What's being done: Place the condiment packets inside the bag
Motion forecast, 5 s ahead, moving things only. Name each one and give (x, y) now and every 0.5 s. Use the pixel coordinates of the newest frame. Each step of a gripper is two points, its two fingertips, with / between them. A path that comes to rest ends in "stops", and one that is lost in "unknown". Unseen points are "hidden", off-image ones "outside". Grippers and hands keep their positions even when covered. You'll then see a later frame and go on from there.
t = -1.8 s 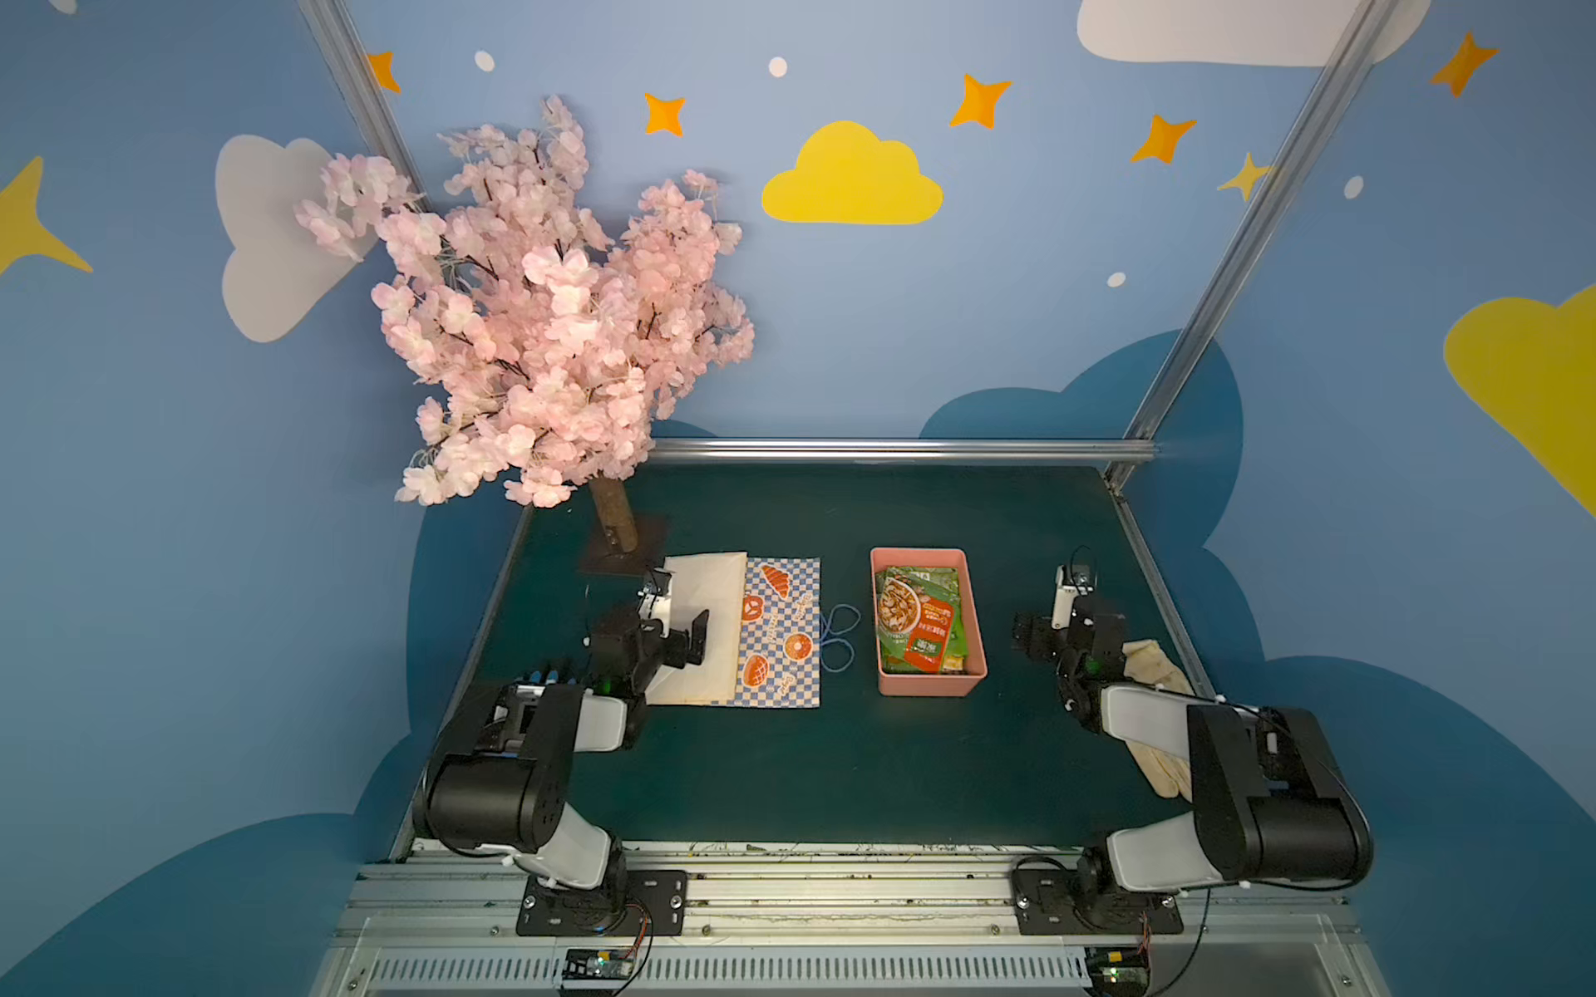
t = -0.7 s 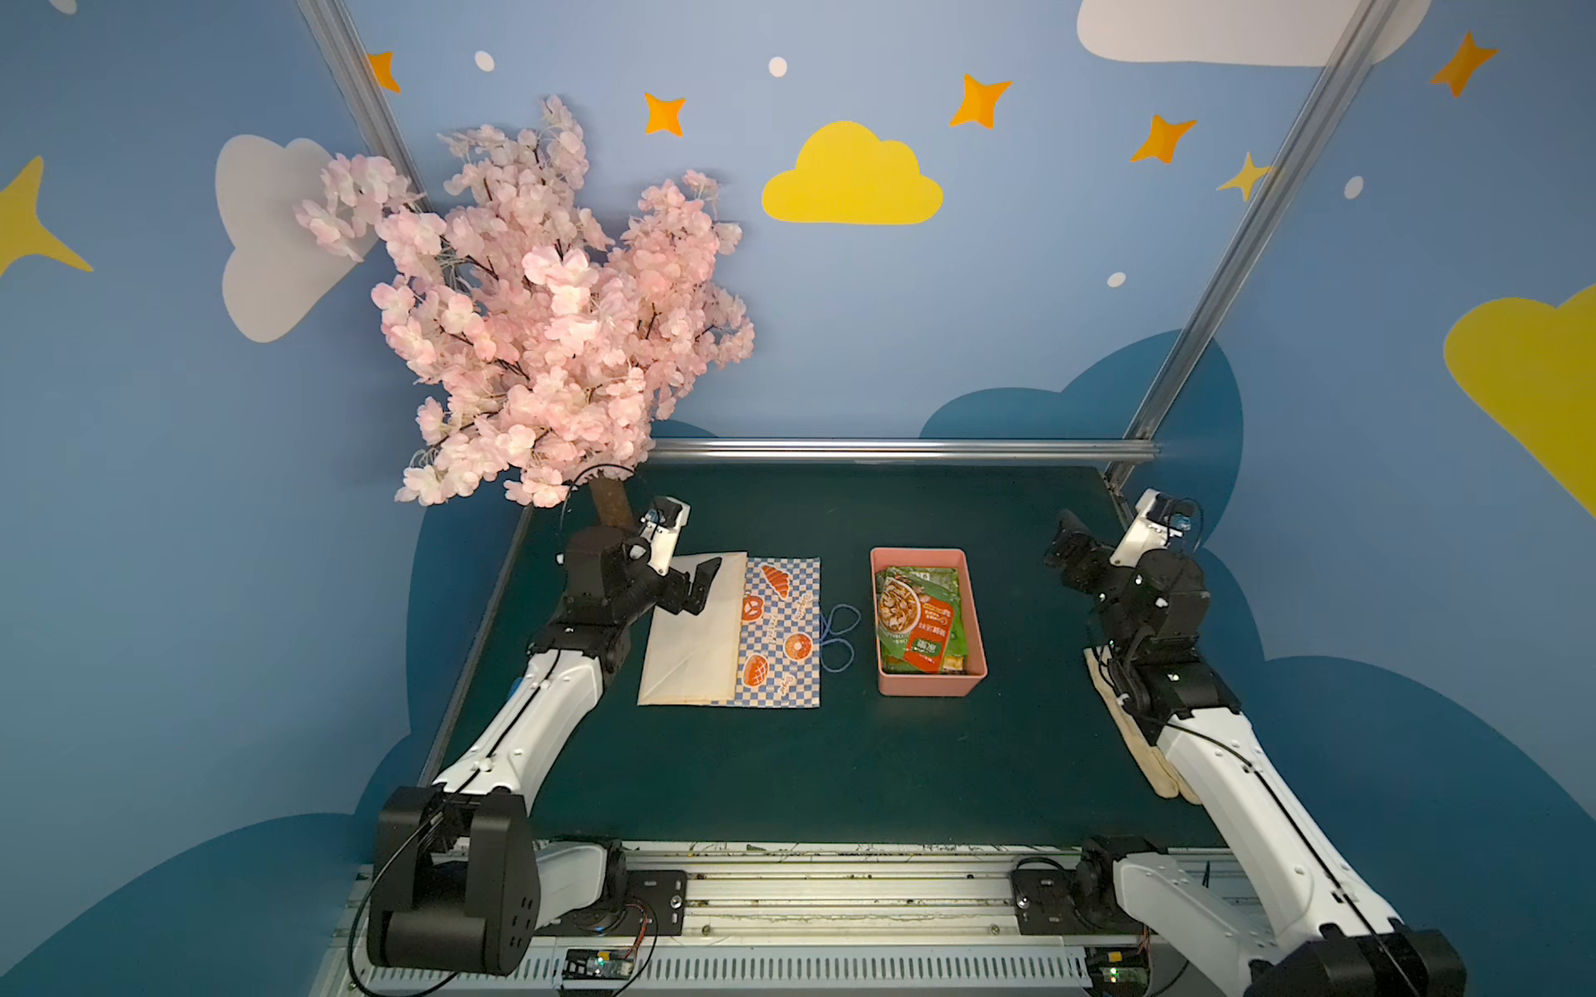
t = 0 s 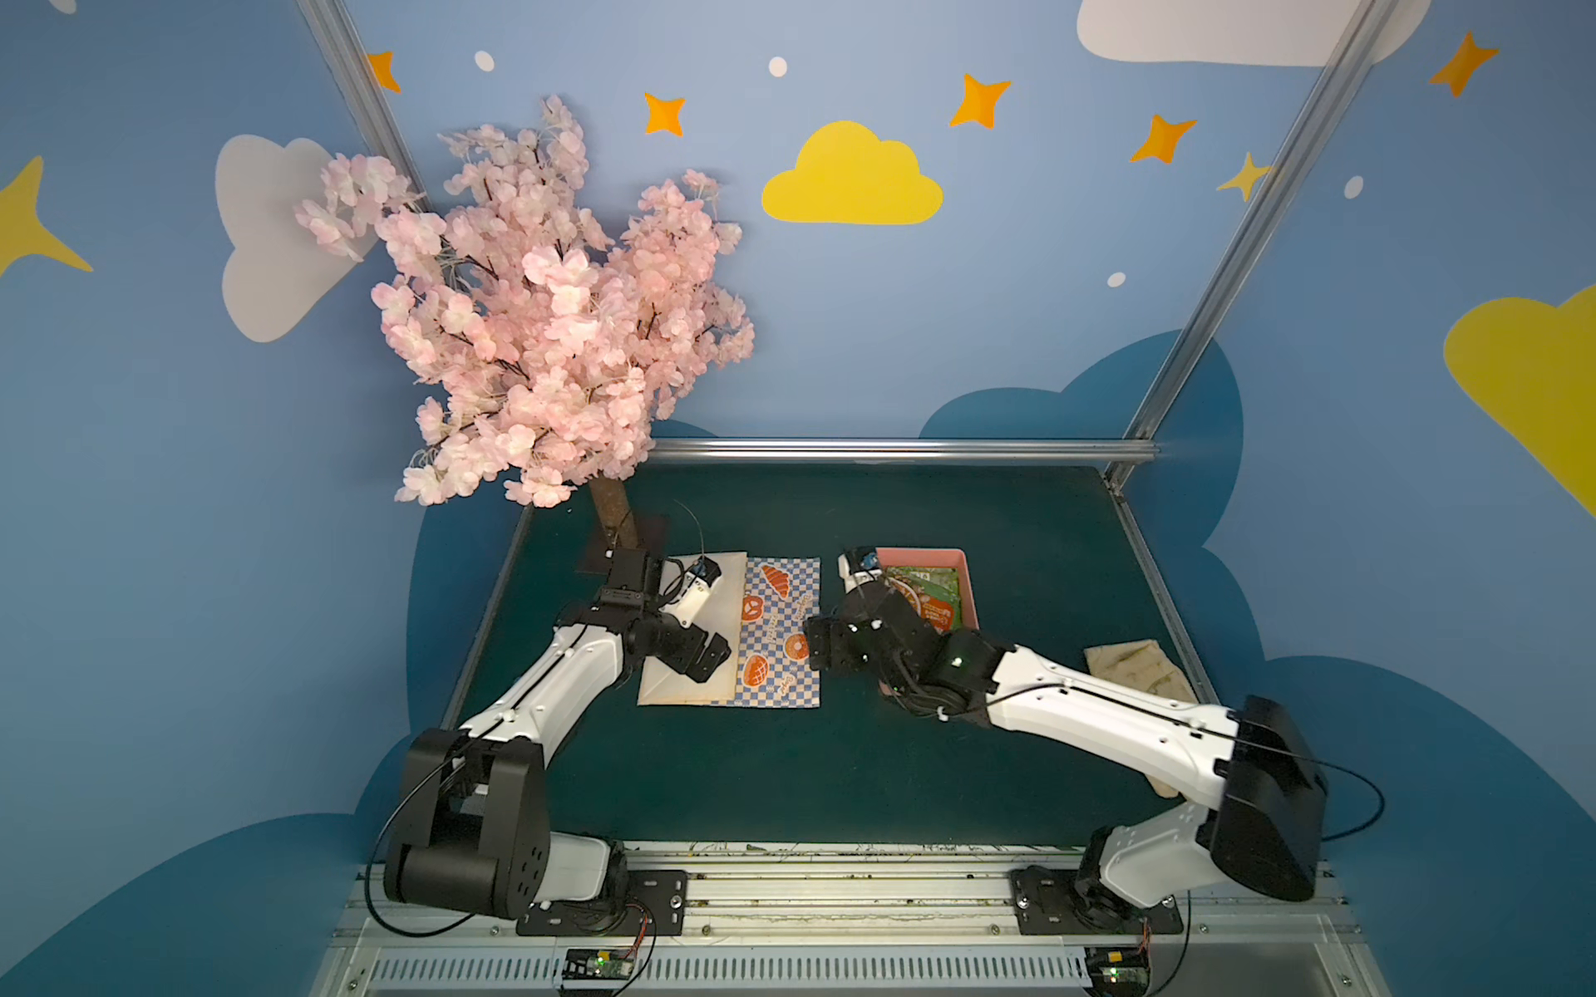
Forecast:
blue checkered paper bag: (731, 631) (731, 631) (731, 631) (731, 631) (729, 633) (732, 631) (718, 638) (711, 636) (713, 623) (720, 593) (717, 581)
left gripper: (726, 643)/(711, 673) (693, 643)/(673, 675) (698, 653)/(673, 688) (700, 651)/(673, 686) (703, 651)/(673, 687) (731, 657)/(693, 694) (775, 658)/(731, 695) (743, 621)/(716, 656) (723, 618)/(706, 643) (720, 593)/(709, 611) (717, 585)/(709, 600)
right gripper: (813, 663)/(808, 621) (803, 668)/(806, 633) (818, 641)/(823, 621) (820, 638)/(819, 614) (818, 632)/(816, 615) (802, 593)/(804, 580) (766, 593)/(768, 578) (746, 586)/(751, 568) (741, 581)/(746, 553) (764, 595)/(767, 552) (766, 605)/(770, 563)

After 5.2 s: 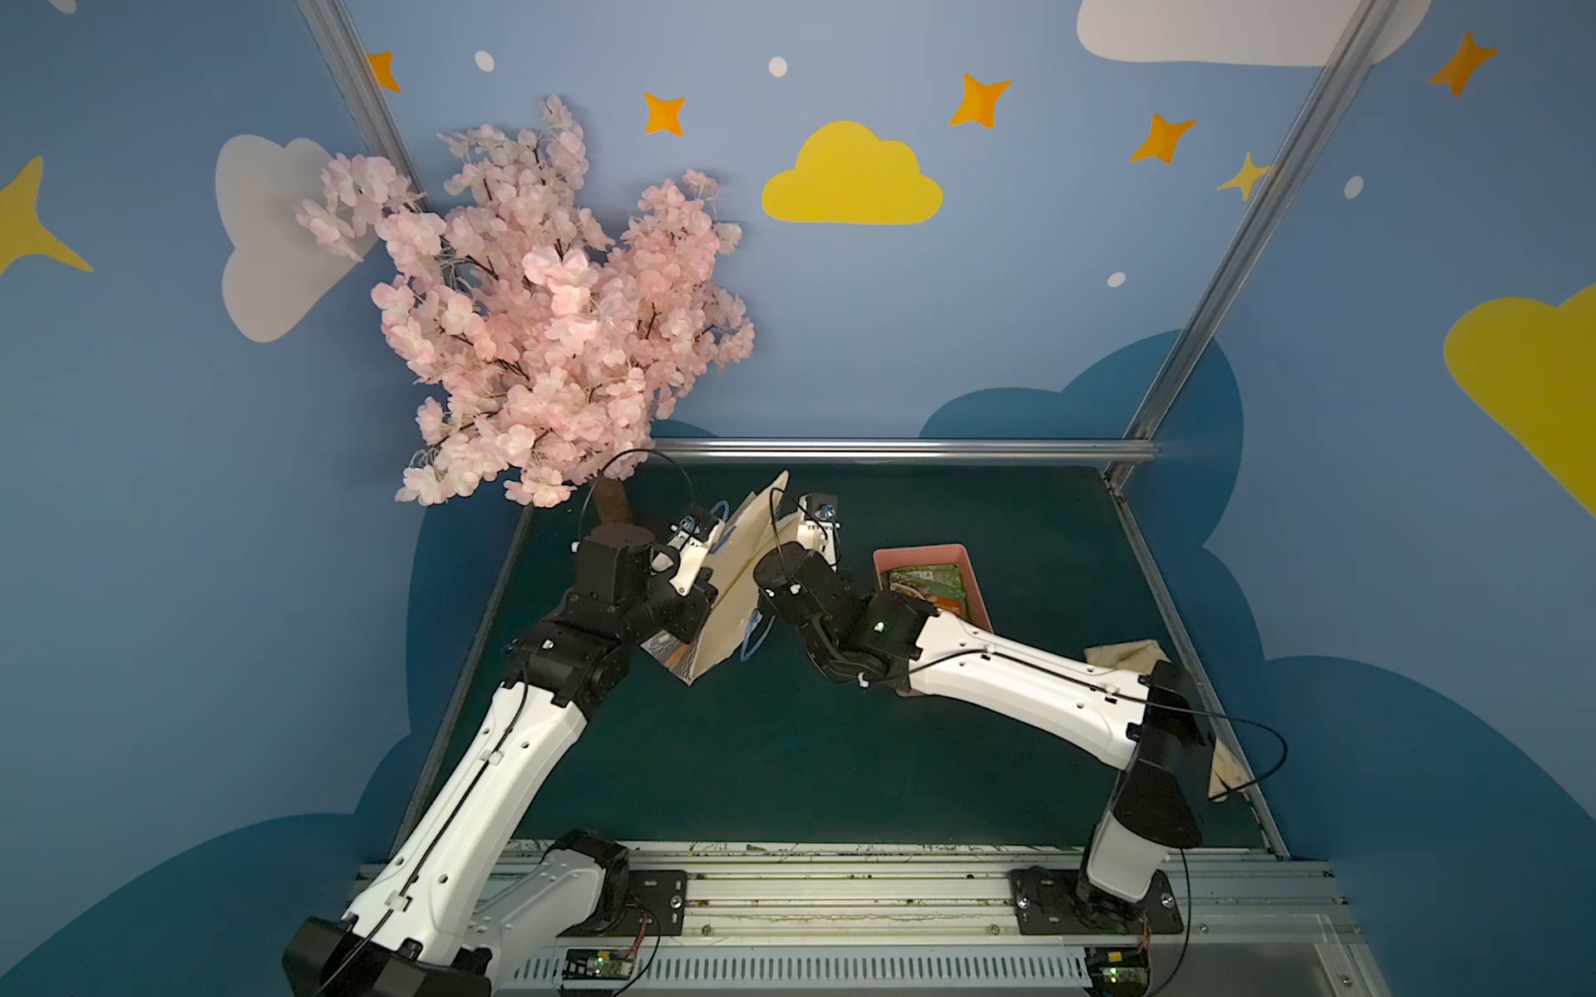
blue checkered paper bag: (713, 581) (728, 578) (736, 578) (720, 577) (716, 579) (718, 596) (724, 607) (729, 621) stops
right gripper: (761, 608)/(766, 571) (798, 616)/(801, 593) (802, 593)/(803, 568) (858, 587)/(858, 548) (924, 584)/(934, 546) (903, 598)/(942, 599) (895, 600)/(944, 614) (897, 600)/(942, 613) (901, 616)/(946, 629) stops

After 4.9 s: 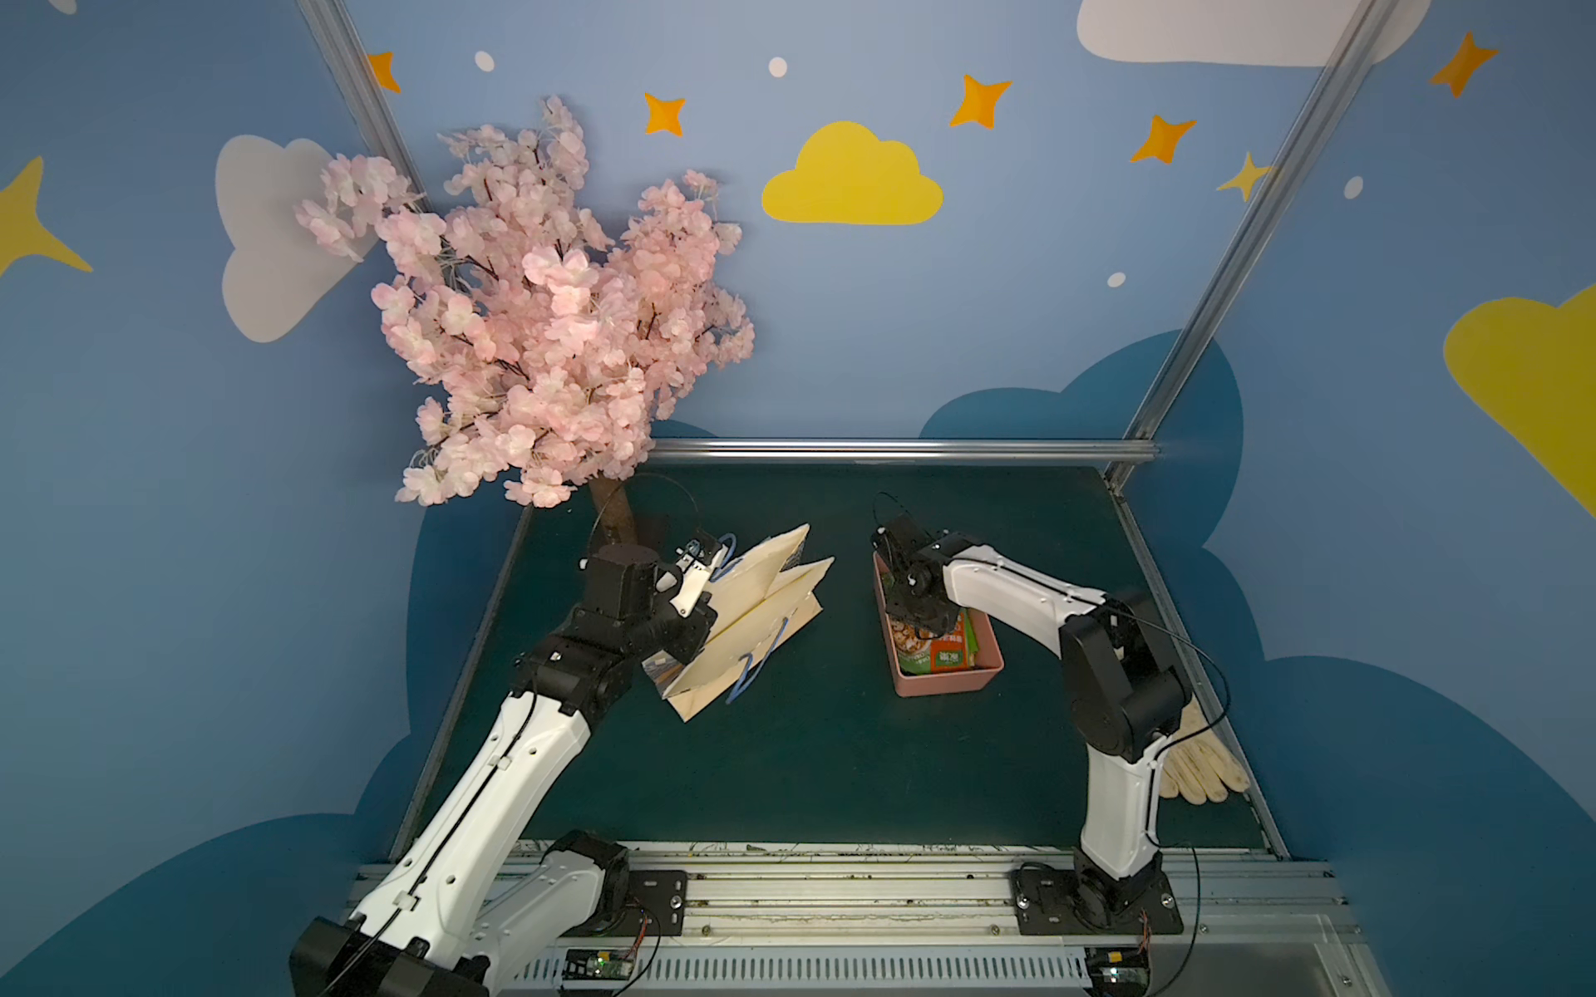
green and red condiment packet: (930, 631) (930, 633) (925, 633) (935, 633) (938, 633) (936, 634) (935, 636) (938, 636) (930, 606) (922, 570) (920, 567)
right gripper: (895, 616)/(935, 631) (900, 613)/(950, 636) (888, 588)/(938, 598) (890, 593)/(943, 601) (898, 598)/(938, 608) (911, 624)/(930, 611) (925, 651)/(923, 613) (910, 646)/(908, 611) (903, 608)/(908, 583) (907, 594)/(914, 575) (910, 609)/(919, 589)

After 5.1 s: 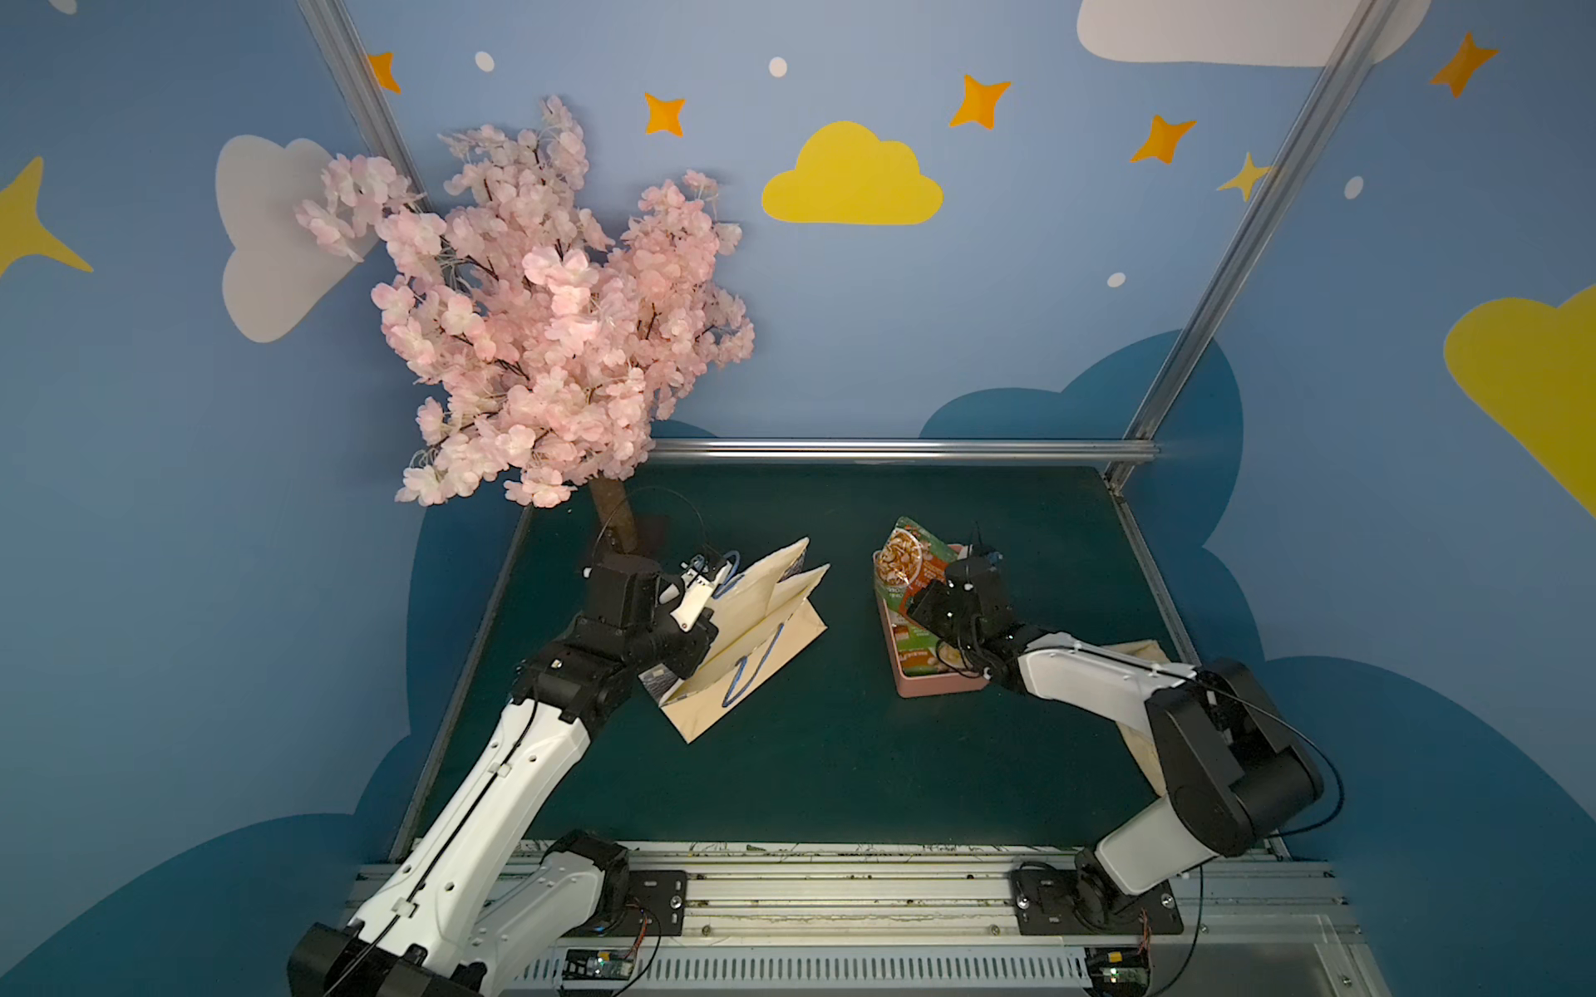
green and red condiment packet: (920, 568) (915, 583) (915, 588) (922, 607) (921, 603) (923, 605) (922, 609) (922, 599) (928, 568) (859, 566) (789, 564)
right gripper: (910, 613)/(920, 593) (880, 548)/(905, 561) (864, 551)/(890, 571) (854, 558)/(884, 576) (875, 576)/(905, 598) (871, 581)/(901, 598) (879, 586)/(908, 600) (884, 583)/(907, 588) (905, 576)/(910, 563) (841, 579)/(847, 563) (776, 583)/(783, 563)

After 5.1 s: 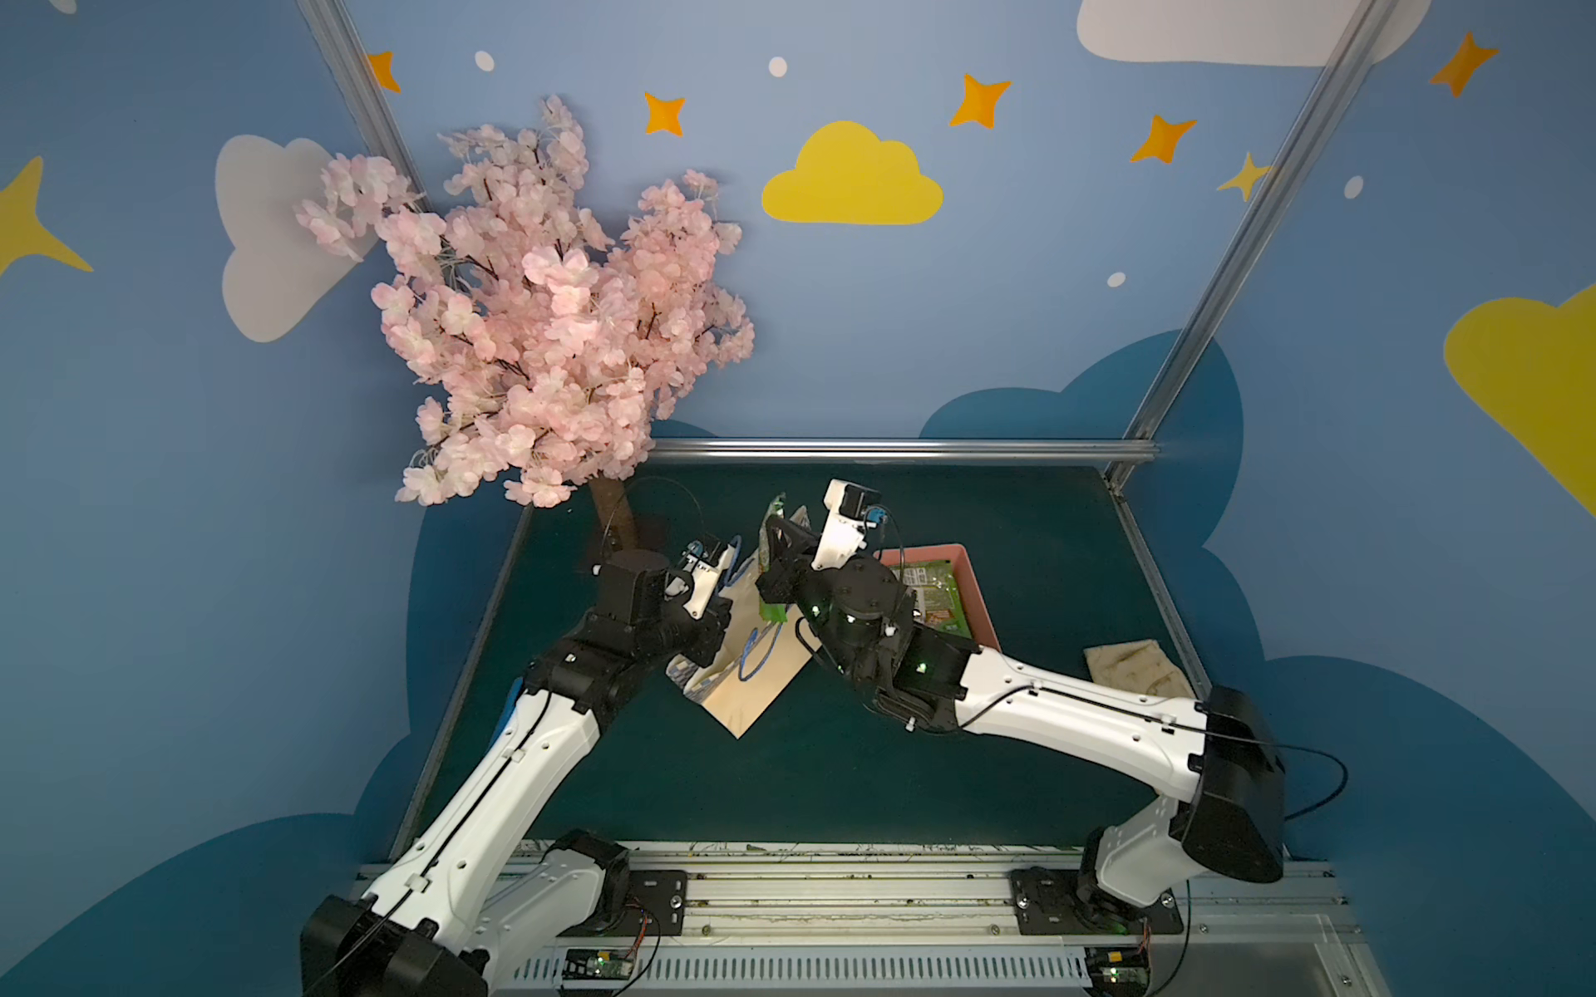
blue checkered paper bag: (756, 628) (768, 611) (760, 604) (722, 590) (716, 590) (717, 596) (721, 599) (725, 602) (731, 604) (738, 605) (746, 606)
green and red condiment packet: (775, 563) (786, 611) (765, 627) (726, 608) (719, 609) (721, 614) (725, 616) (729, 619) (731, 621) hidden hidden
green and white condiment packet: (930, 621) (930, 621) (930, 621) (930, 621) (930, 621) (931, 620) (933, 603) (936, 586) (909, 572) (837, 563) (766, 553)
left gripper: (733, 606)/(726, 621) (731, 571)/(723, 586) (733, 579)/(725, 594) (712, 585)/(707, 600) (707, 584)/(701, 599) (711, 586)/(704, 601) (715, 589)/(708, 604) (719, 592)/(711, 607) (725, 592)/(717, 607) (735, 587)/(726, 602) (746, 583)/(736, 598)
right gripper: (763, 583)/(771, 563) (768, 641)/(775, 623) (776, 622)/(771, 573) (845, 604)/(834, 556) (901, 598)/(921, 576) (895, 596)/(933, 611) (908, 583)/(934, 587) (920, 571)/(935, 563) (900, 558)/(907, 543) (830, 544)/(836, 531) (761, 531)/(766, 518)

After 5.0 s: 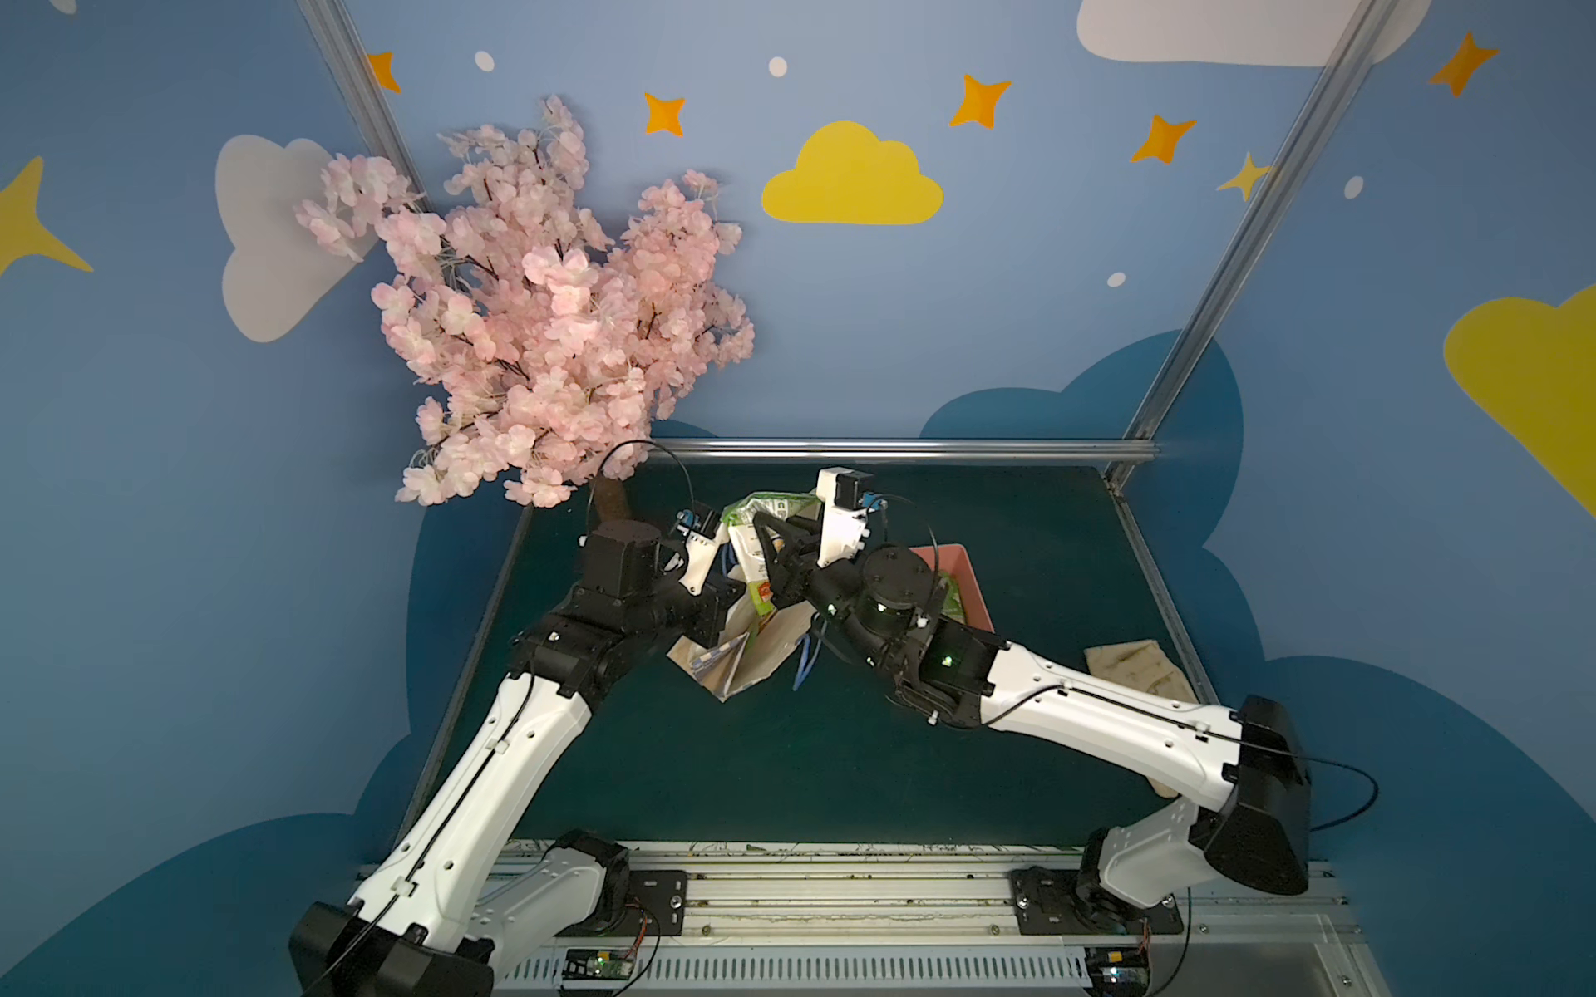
blue checkered paper bag: (746, 606) (751, 611) (756, 616) (767, 614) (773, 613) (765, 615) (765, 623) (756, 630) (765, 625) (775, 615) (786, 605)
green and red condiment packet: hidden hidden (753, 633) (770, 639) (780, 640) (769, 629) (771, 641) (763, 646) (777, 650) (783, 646) (789, 641)
green and white condiment packet: (766, 553) (778, 586) (790, 618) (795, 635) (796, 643) (788, 629) (785, 651) (772, 657) (784, 660) (794, 654) (804, 649)
right gripper: (761, 531)/(766, 518) (771, 568)/(774, 555) (781, 606)/(783, 591) (797, 613)/(789, 573) (828, 611)/(815, 554) (904, 587)/(910, 543) (915, 605)/(934, 583) (901, 601)/(936, 617) (904, 593)/(932, 604) (913, 589)/(931, 588) (923, 584)/(930, 571)

